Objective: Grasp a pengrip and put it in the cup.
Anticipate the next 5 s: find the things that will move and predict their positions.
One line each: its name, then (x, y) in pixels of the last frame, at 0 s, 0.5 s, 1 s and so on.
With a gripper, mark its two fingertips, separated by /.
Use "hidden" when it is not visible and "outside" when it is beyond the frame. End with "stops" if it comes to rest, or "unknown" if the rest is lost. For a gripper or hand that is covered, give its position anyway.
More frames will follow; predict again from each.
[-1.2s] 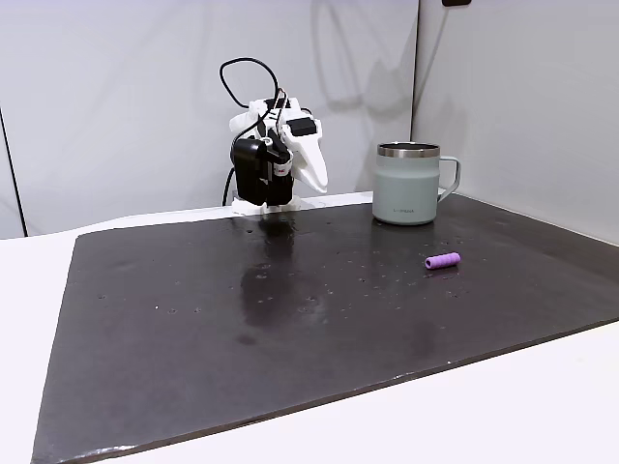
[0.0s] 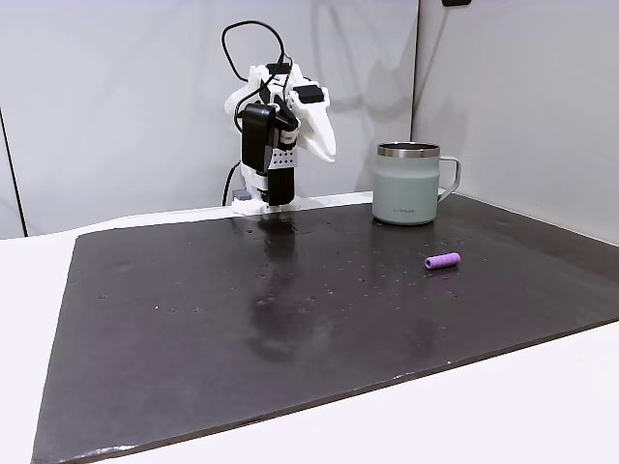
purple pen grip: (442, 261) (442, 261) (442, 261) (442, 261) (442, 261) (442, 261) (441, 260) (438, 256) (423, 148) (413, 79) (413, 81)
white robot gripper: (329, 161)/(334, 160) (348, 127)/(356, 116) (373, 129)/(388, 115) (399, 165)/(421, 159) (419, 204)/(445, 203) (429, 243)/(456, 248) (432, 261)/(454, 267) (432, 257)/(439, 260) (416, 149)/(423, 150) (406, 81)/(413, 79) (407, 83)/(415, 81)

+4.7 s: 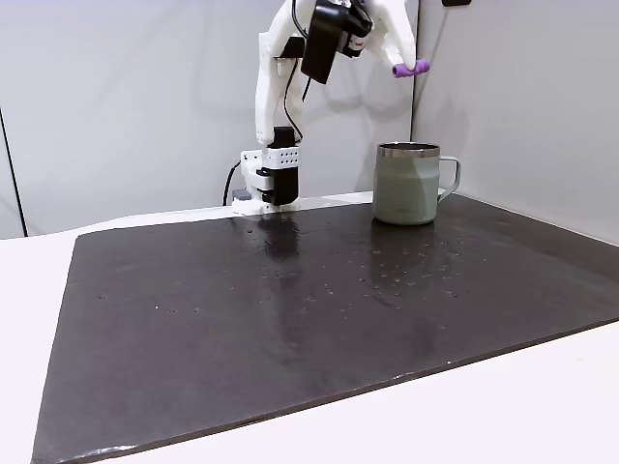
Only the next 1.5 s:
purple pen grip: (411, 69) (414, 89) hidden hidden
white robot gripper: (404, 71)/(411, 69) (409, 91)/(418, 90) (402, 104)/(424, 100) (395, 116)/(429, 109)

